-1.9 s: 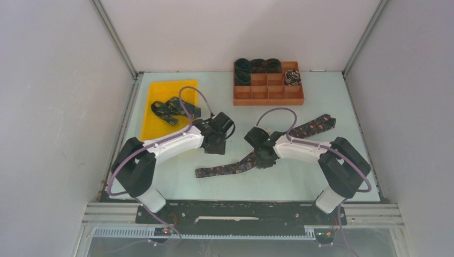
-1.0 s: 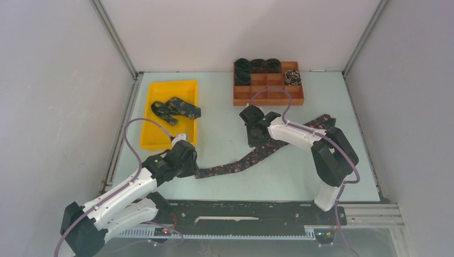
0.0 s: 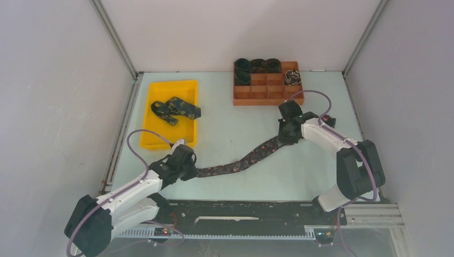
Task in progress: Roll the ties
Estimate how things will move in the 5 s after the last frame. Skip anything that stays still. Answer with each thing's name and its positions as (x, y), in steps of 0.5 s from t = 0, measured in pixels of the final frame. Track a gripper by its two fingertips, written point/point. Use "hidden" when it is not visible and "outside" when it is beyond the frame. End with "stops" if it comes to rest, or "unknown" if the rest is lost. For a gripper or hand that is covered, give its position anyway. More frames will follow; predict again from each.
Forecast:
robot's left gripper: (197, 172)/(198, 172) (187, 168)/(187, 168) (184, 172)/(184, 172) (191, 168)/(191, 168) (192, 166)/(192, 166) (191, 165)/(191, 165) (191, 163)/(191, 163) (192, 163)/(192, 163) (194, 161)/(194, 161) (197, 161)/(197, 161) (201, 161)/(201, 161)
robot's right gripper: (281, 144)/(282, 144) (287, 141)/(289, 142) (286, 138)/(288, 138) (295, 136)/(296, 136) (275, 131)/(279, 132) (221, 151)/(222, 151) (207, 158)/(207, 158) (204, 164)/(204, 164) (200, 164)/(200, 164) (203, 163)/(203, 163) (215, 149)/(215, 149)

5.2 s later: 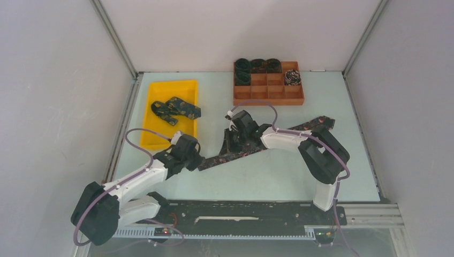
robot's left gripper: (204, 161)/(204, 161) (205, 161)/(210, 158) (206, 157)/(207, 157) (200, 158)/(200, 158) (196, 153)/(196, 153) (198, 154)/(198, 154) (199, 155)/(199, 155) (201, 160)/(201, 160) (197, 155)/(198, 155) (187, 143)/(188, 143) (183, 149)/(186, 148)
robot's right gripper: (220, 155)/(220, 155) (221, 158)/(221, 158) (218, 159)/(218, 159) (214, 162)/(214, 162) (211, 172)/(211, 172) (208, 171)/(208, 171) (205, 166)/(205, 166) (205, 167)/(205, 167) (206, 170)/(206, 170) (204, 165)/(204, 165) (206, 157)/(206, 157)

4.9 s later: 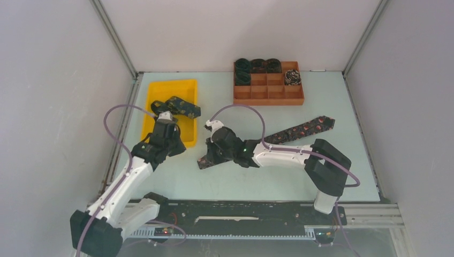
robot's left gripper: (181, 146)/(183, 146) (189, 158)/(194, 156) (193, 160)/(199, 158) (197, 163)/(203, 161) (198, 165)/(204, 162) (199, 164)/(204, 160) (203, 162)/(203, 161) (200, 162)/(200, 162) stops

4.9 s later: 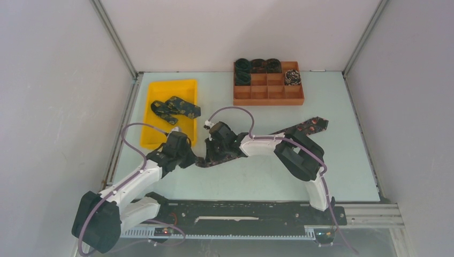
robot's right gripper: (206, 162)/(206, 162) (203, 164)/(203, 164) (201, 164)/(201, 164) (202, 165)/(202, 165) (207, 165)/(207, 165) (209, 164)/(209, 164) (200, 166)/(200, 166) (201, 167)/(201, 167) (209, 162)/(209, 162) (218, 164)/(218, 164) (209, 164)/(209, 164)

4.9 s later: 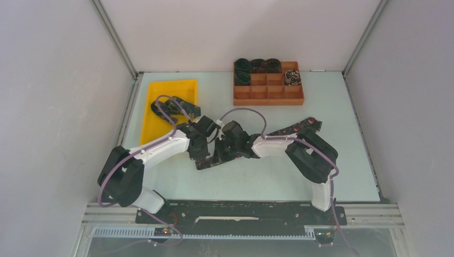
robot's left gripper: (201, 159)/(201, 159) (194, 161)/(194, 161) (192, 162)/(192, 162) (193, 161)/(193, 161) (192, 161)/(192, 161) (193, 162)/(193, 162) (197, 162)/(197, 162) (201, 161)/(206, 162) (208, 162)/(215, 161) (211, 160)/(212, 159) (205, 156)/(209, 155)
robot's right gripper: (211, 163)/(211, 163) (199, 168)/(199, 168) (204, 164)/(204, 164) (201, 163)/(201, 163) (196, 164)/(196, 164) (196, 166)/(196, 166) (206, 162)/(206, 162) (217, 162)/(217, 162) (220, 161)/(220, 161) (217, 162)/(217, 162) (210, 161)/(210, 161)

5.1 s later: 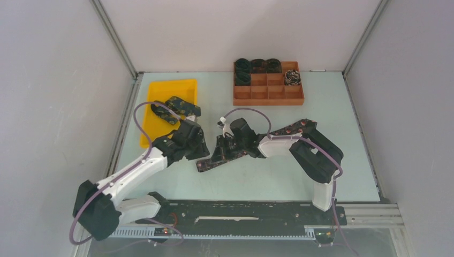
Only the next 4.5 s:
dark floral tie: (256, 145) (256, 145) (256, 145) (256, 145) (256, 145) (256, 145) (256, 145) (253, 145) (249, 147) (246, 148)
robot's left gripper: (201, 154)/(208, 153) (188, 167)/(198, 164) (191, 166)/(201, 163) (192, 167)/(201, 164) (191, 169)/(200, 164) (192, 169)/(199, 164) (196, 165)/(199, 163) (195, 164)/(195, 164) (191, 162)/(191, 162) (190, 161)/(190, 161)
robot's right gripper: (210, 161)/(210, 161) (209, 161)/(211, 160) (210, 164)/(211, 163) (207, 161)/(208, 161) (206, 162)/(207, 162) (207, 162)/(207, 162) (207, 162)/(207, 162) (205, 162)/(206, 162) (197, 164)/(197, 164) (193, 166)/(193, 166)

